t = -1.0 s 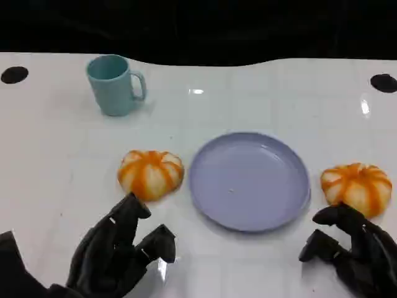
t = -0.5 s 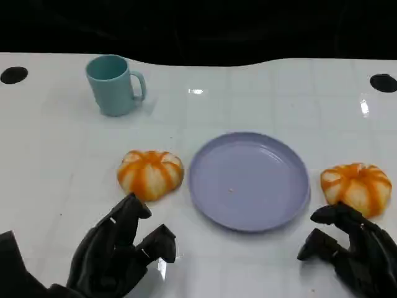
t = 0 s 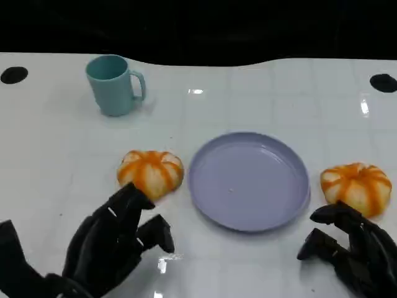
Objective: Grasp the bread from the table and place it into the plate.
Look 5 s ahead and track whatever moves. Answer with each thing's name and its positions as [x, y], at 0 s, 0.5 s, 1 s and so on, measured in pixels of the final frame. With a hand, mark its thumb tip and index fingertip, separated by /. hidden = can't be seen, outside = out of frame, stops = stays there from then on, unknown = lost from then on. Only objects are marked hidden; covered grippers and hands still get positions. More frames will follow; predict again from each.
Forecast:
orange striped round bread: [151, 176] [151, 176] [151, 176] [152, 175] [154, 175] [151, 175] [152, 171] [151, 158] [149, 146] [154, 129] [190, 123]
left robot hand: [171, 251]/[154, 206] [172, 199]/[181, 156] [166, 201]/[174, 142] [149, 206]/[172, 141] [150, 202]/[169, 142] [145, 193]/[163, 146] [146, 185]/[160, 149] [147, 178]/[156, 140] [147, 171]/[152, 132] [154, 158]/[157, 118] [185, 154]/[193, 112]

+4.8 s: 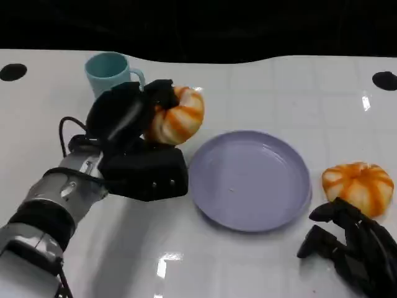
orange striped round bread: [173, 117] [215, 133] [236, 141] [252, 142] [259, 139] [255, 142] [245, 151] [236, 169] [230, 179] stops
left robot hand: [172, 147]/[176, 105] [204, 163]/[219, 122] [224, 168]/[242, 127] [237, 169]/[257, 131] [240, 165]/[257, 129] [240, 160]/[249, 132] [236, 164]/[234, 144] [202, 200]/[194, 171] [181, 232]/[165, 193] [175, 250]/[153, 205] [171, 255]/[148, 209]

